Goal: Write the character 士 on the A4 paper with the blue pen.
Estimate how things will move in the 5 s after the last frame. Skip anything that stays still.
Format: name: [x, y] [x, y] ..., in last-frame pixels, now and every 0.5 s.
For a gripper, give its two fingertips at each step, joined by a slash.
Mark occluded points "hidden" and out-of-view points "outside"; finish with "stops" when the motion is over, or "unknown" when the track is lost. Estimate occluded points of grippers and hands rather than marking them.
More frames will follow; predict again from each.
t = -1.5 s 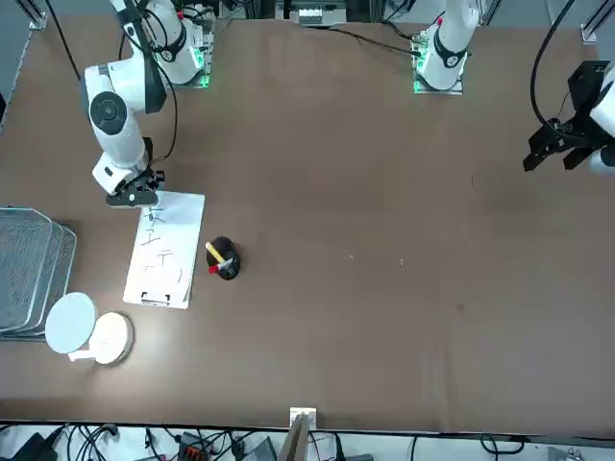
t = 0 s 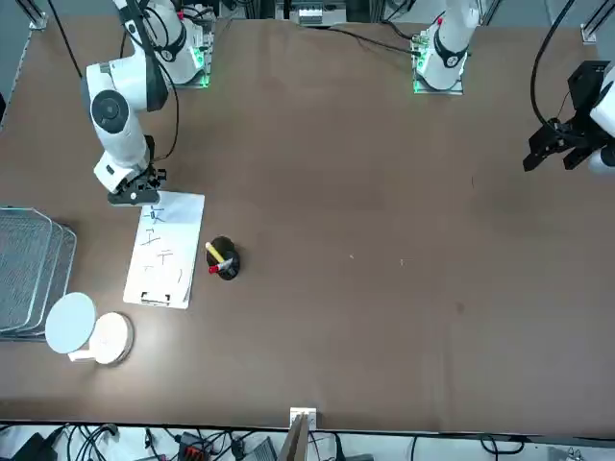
blue pen: [152, 202] [151, 203] [151, 204] [151, 204] [150, 203] [150, 200] [151, 199] [152, 197] [153, 195] [156, 193] [157, 190]

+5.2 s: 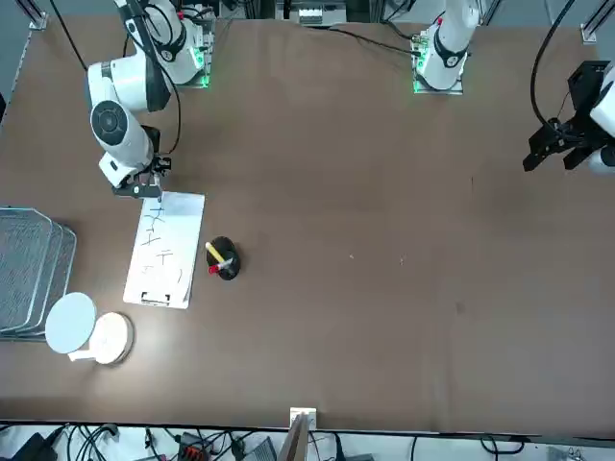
blue pen: [158, 189] [159, 187] [159, 195] [160, 203] [169, 212] [185, 220] [202, 229] [213, 237] [219, 244] [222, 249] [220, 250]
left gripper: [154, 181]/[160, 179] [155, 180]/[160, 177] [154, 185]/[161, 182] [153, 190]/[161, 187] [161, 197]/[170, 194] [178, 207]/[187, 205] [195, 217]/[205, 215] [206, 225]/[216, 223] [212, 232]/[221, 229] [215, 239]/[225, 235] [210, 241]/[225, 238]

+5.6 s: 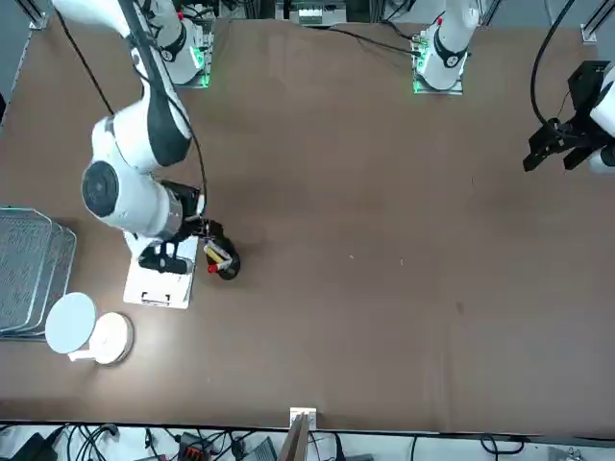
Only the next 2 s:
left gripper: [204, 244]/[225, 241] [177, 222]/[209, 219] [141, 196]/[180, 194] [94, 172]/[135, 170] [47, 152]/[89, 151]

